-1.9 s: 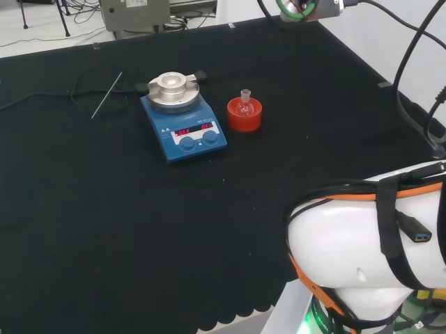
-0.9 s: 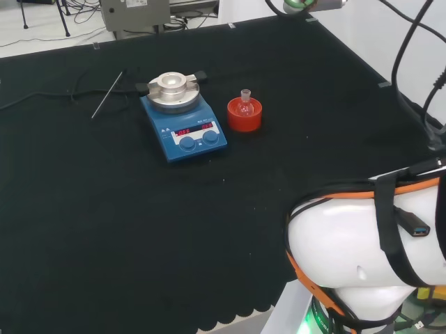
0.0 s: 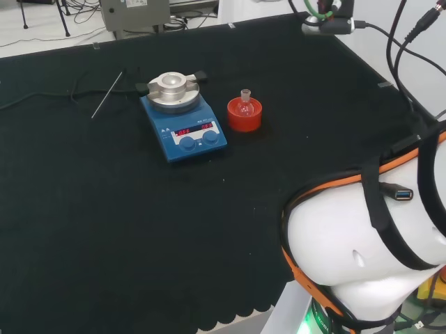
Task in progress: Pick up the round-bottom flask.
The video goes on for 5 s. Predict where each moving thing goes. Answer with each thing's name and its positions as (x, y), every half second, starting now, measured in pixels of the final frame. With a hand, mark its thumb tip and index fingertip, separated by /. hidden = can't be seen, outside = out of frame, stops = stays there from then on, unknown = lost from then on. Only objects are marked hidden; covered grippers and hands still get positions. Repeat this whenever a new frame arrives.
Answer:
robot hand: outside (262, 13)/(272, 0) (261, 29)/(272, 11) (251, 35)/(263, 15) (247, 57)/(257, 37) (244, 75)/(254, 54) (243, 88)/(252, 66) (242, 94)/(251, 72) (241, 98)/(249, 77) (239, 103)/(248, 82) (238, 105)/(246, 86)

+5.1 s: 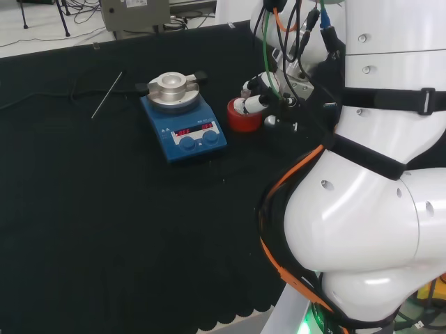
robot hand: (238, 106)/(245, 87) (240, 104)/(247, 88) (240, 103)/(246, 91) (238, 102)/(244, 94) (240, 103)/(243, 96) (239, 101)/(245, 92) (232, 103)/(239, 87) (228, 104)/(237, 89) (226, 106)/(236, 93) (225, 106)/(236, 94) (226, 108)/(233, 98)

